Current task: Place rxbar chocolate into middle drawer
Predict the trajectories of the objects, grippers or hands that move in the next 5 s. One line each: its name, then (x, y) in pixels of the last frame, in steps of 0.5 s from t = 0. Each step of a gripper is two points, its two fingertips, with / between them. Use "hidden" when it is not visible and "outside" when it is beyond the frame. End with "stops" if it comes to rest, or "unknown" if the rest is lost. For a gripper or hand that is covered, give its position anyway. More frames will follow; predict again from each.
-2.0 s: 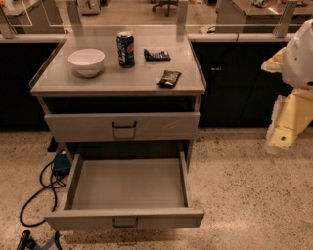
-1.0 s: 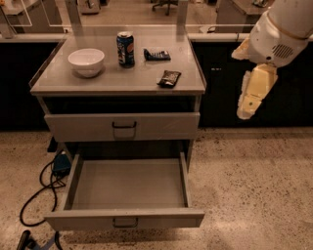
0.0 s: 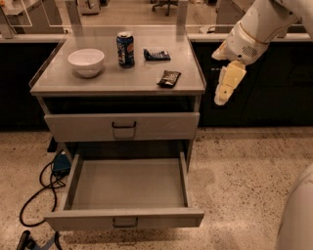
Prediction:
robot gripper with yellow fingers: (219, 102)/(213, 56) (212, 98)/(207, 55) (195, 89)/(192, 49) (196, 83)/(194, 42) (195, 82)/(194, 42) (180, 74)/(187, 35) (173, 63)/(185, 28) (166, 67)/(179, 34) (162, 72)/(174, 41) (158, 77)/(170, 48) (154, 82)/(166, 55)

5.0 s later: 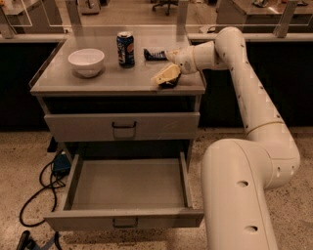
robot gripper with yellow fingers: (154, 82)/(166, 55) (155, 83)/(168, 56) (157, 84)/(170, 58) (159, 86)/(174, 58) (162, 86)/(180, 60) (163, 87)/(182, 62) (161, 91)/(180, 67) (161, 90)/(180, 67) (161, 89)/(180, 68) (161, 89)/(180, 68) (162, 85)/(177, 69)

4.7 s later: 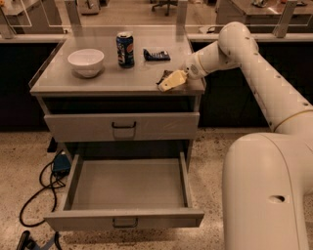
black rxbar chocolate bar: (169, 79) (169, 78) (182, 60) (194, 33) (187, 23) (182, 29) (182, 52) (175, 89) (173, 104) (160, 127) (154, 147)
robot gripper with yellow fingers: (161, 88)/(180, 68) (162, 84)/(175, 69) (175, 66)/(186, 51) (185, 41)/(198, 23) (177, 30)/(193, 11) (171, 37)/(187, 17) (171, 62)/(186, 39) (163, 98)/(180, 77) (161, 113)/(179, 91) (148, 136)/(165, 116) (143, 155)/(160, 136)

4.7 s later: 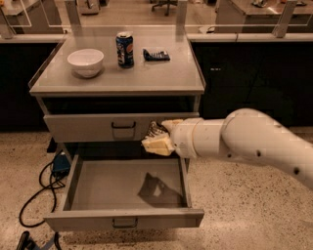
black rxbar chocolate bar: (155, 135) (154, 153) (152, 170) (152, 180) (153, 174) (153, 168) (149, 164) (145, 160) (143, 157) (142, 159) (139, 170)
robot gripper with yellow fingers: (144, 144)/(161, 124) (143, 161)/(160, 143) (142, 178)/(158, 161) (142, 187)/(158, 171) (145, 183)/(159, 164) (145, 178)/(158, 158) (141, 173)/(154, 154) (137, 168)/(150, 150) (135, 165)/(148, 148) (134, 166)/(147, 149) (133, 176)/(144, 161)

